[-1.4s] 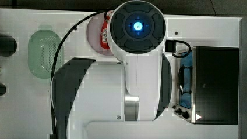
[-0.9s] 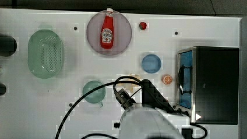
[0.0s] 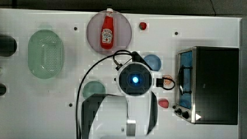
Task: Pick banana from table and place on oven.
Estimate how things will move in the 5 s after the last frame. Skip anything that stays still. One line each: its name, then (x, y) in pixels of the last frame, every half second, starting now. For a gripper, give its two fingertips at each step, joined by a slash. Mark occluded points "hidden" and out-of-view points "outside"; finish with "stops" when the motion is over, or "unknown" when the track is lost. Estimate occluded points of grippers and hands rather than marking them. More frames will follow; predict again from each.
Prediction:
peeled yellow banana: hidden (129, 82) hidden hidden hidden hidden (146, 72) (174, 66) (202, 75) (218, 90) (217, 89)
gripper: (138, 89)/(124, 73) (134, 89)/(122, 76) (133, 86)/(123, 74) (132, 92)/(124, 83) (133, 83)/(129, 79) (133, 86)/(129, 81) (139, 80)/(132, 73) (156, 73)/(150, 64) (209, 78)/(203, 72) (236, 103)/(228, 94) (243, 101)/(227, 85)

